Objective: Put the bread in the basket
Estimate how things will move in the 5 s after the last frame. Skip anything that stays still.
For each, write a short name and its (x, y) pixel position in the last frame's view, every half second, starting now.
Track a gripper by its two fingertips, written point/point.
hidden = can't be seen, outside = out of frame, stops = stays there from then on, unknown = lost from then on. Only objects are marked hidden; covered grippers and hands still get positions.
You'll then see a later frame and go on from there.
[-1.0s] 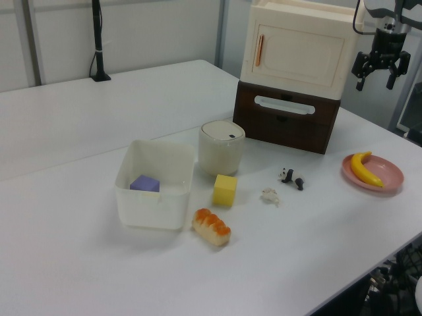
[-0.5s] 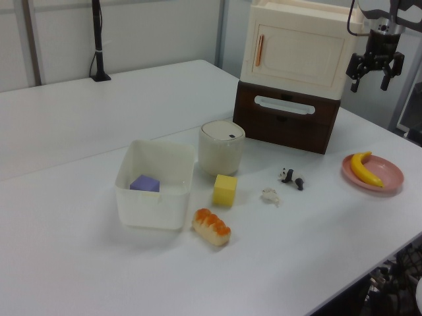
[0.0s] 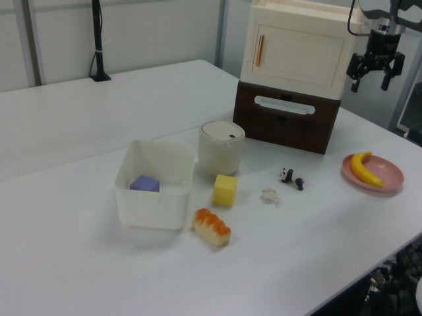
bread roll with orange top: (212, 228) (212, 228) (212, 228) (212, 228) (212, 228) (212, 228) (211, 229) (211, 228) (218, 203) (209, 160) (182, 170)
gripper: (383, 89)/(355, 91) (384, 89)/(355, 91) (373, 94)/(345, 96) (346, 104)/(322, 108) (292, 132)/(271, 139) (239, 175)/(216, 186) (221, 215)/(197, 229) (212, 239)/(198, 249) (218, 219)/(215, 221) (208, 166)/(204, 167) (185, 171)/(168, 168)

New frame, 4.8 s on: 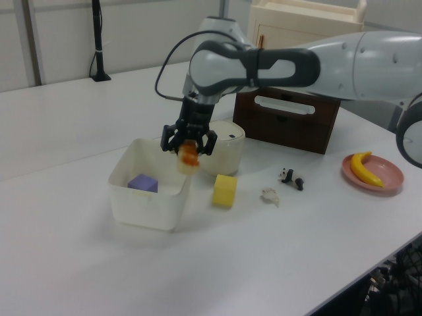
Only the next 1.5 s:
bread roll with orange top: (188, 156) (169, 197) (163, 198) (166, 199)
gripper: (186, 166)/(178, 165) (190, 173)/(158, 165) (204, 166)/(172, 166) (255, 138)/(228, 143)

